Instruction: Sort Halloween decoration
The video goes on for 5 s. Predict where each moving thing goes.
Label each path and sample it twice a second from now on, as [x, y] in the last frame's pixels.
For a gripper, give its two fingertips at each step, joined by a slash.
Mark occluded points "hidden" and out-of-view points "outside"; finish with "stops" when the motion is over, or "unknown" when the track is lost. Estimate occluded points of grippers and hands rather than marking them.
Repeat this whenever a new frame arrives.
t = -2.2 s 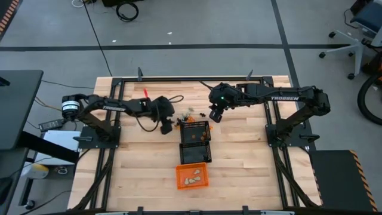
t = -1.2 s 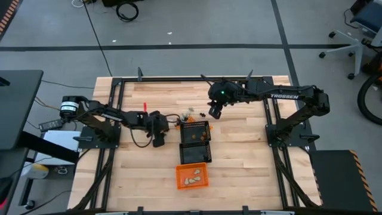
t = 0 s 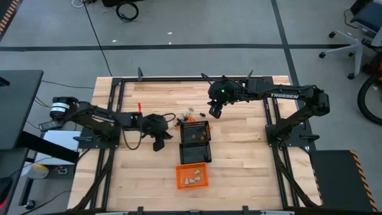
small dark Halloween decoration: [173, 137] [179, 150] [180, 164] [184, 167] [187, 170] [189, 172] [188, 175] [188, 176] [188, 176] hidden hidden
robot's left gripper: [171, 136]/[171, 137] [177, 149]/[177, 151] [179, 164]/[179, 165] [186, 177]/[186, 178] [189, 170]/[188, 173] [190, 164]/[189, 168] [189, 163]/[188, 167] [187, 171]/[186, 175] [179, 170]/[179, 174] [167, 157]/[167, 161] [166, 150]/[167, 154]
robot's right gripper: [207, 103]/[209, 99] [203, 103]/[205, 99] [201, 114]/[204, 110] [201, 115]/[204, 111] [201, 116]/[203, 113] [203, 118]/[206, 115] [207, 126]/[209, 122] [201, 162]/[200, 156] [195, 173]/[193, 167] [188, 175]/[186, 169] [190, 177]/[186, 172]

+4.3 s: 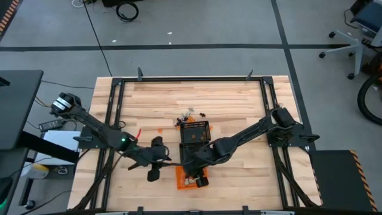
robot's left gripper: [171, 160]/[171, 165] [166, 154]/[167, 158] [165, 145]/[166, 149] [164, 146]/[166, 150] [163, 145]/[164, 149] [164, 142]/[165, 146] [165, 144]/[166, 148] [165, 145]/[166, 149] [165, 142]/[166, 146] [168, 131]/[169, 135] [167, 134]/[169, 138]
robot's right gripper: [187, 175]/[185, 170] [190, 178]/[187, 173] [189, 178]/[185, 173] [187, 173]/[183, 170] [190, 175]/[186, 172] [193, 176]/[189, 173] [188, 176]/[184, 173] [192, 175]/[190, 172] [189, 168]/[188, 167] [191, 159]/[191, 158] [199, 150]/[198, 149]

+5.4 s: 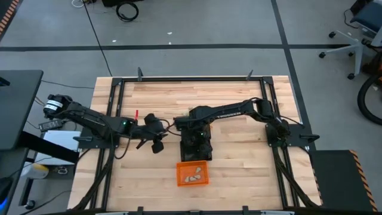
small orange pumpkin decoration: hidden hidden [160, 130] [160, 130] [162, 131] [164, 132] [165, 132] [168, 133] [169, 135] [177, 133] [187, 127]
robot's left gripper: [167, 131]/[168, 135] [162, 127]/[163, 130] [159, 124]/[159, 127] [160, 125]/[161, 131] [161, 129]/[162, 135] [164, 129]/[165, 134] [166, 130]/[166, 134] [170, 132]/[170, 134] [170, 134]/[170, 135] [176, 131]/[177, 133] [187, 126]/[188, 127]
robot's right gripper: [201, 149]/[199, 145] [207, 140]/[205, 136] [210, 127]/[209, 123] [210, 128]/[210, 123] [207, 129]/[207, 124] [207, 129]/[207, 123] [207, 129]/[207, 124] [206, 128]/[206, 123] [206, 128]/[206, 123] [206, 127]/[207, 121] [208, 124]/[209, 119]

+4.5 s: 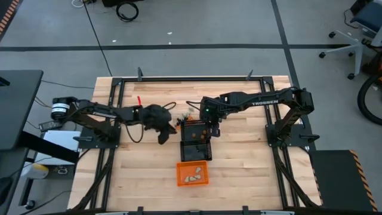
small orange pumpkin decoration: [177, 133] [187, 127] [193, 130] hidden [189, 128] [188, 128] [187, 129] stops
robot's left gripper: [176, 131]/[177, 133] [187, 126]/[188, 127] [193, 127]/[194, 130] [192, 125]/[193, 129] [191, 121]/[192, 124] [191, 121]/[193, 124] [191, 122]/[192, 125] stops
robot's right gripper: [206, 127]/[207, 121] [208, 124]/[209, 119] [212, 127]/[212, 122] [211, 129]/[212, 124] [210, 130]/[210, 123] [212, 131]/[212, 126] [209, 130]/[209, 127] [210, 129]/[210, 129] [209, 130]/[209, 125] [206, 132]/[206, 126] [206, 130]/[206, 127]

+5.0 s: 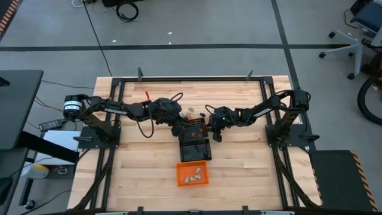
small orange pumpkin decoration: [208, 128] [212, 127] [204, 128] [193, 128] hidden hidden [197, 127] stops
robot's left gripper: [188, 122]/[190, 126] [188, 122]/[190, 125] [184, 122]/[185, 126] [171, 119]/[173, 123] [168, 127]/[169, 131] [172, 126]/[173, 131] [173, 123]/[174, 128] [174, 125]/[176, 129] [177, 127]/[178, 132] [180, 127]/[181, 132] [180, 130]/[181, 134]
robot's right gripper: [206, 130]/[206, 127] [211, 128]/[211, 125] [203, 131]/[203, 127] [193, 131]/[193, 127] [193, 130]/[193, 125] [191, 129]/[191, 123] [194, 122]/[195, 116] [198, 112]/[199, 105] stops

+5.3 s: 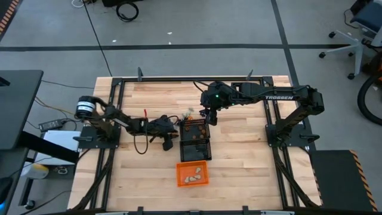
small orange pumpkin decoration: [175, 135] [173, 137] [172, 138] [171, 139] [171, 139] [170, 140] [170, 140] [169, 140] [167, 140] [169, 139] [173, 137]
robot's left gripper: [179, 132]/[179, 135] [179, 130]/[179, 133] [173, 135]/[173, 139] [174, 136]/[175, 144] [173, 137]/[174, 143] [172, 138]/[172, 144] [169, 139]/[169, 145] [169, 140]/[169, 143] [168, 140]/[169, 143] [170, 139]/[170, 142] [176, 136]/[177, 139]

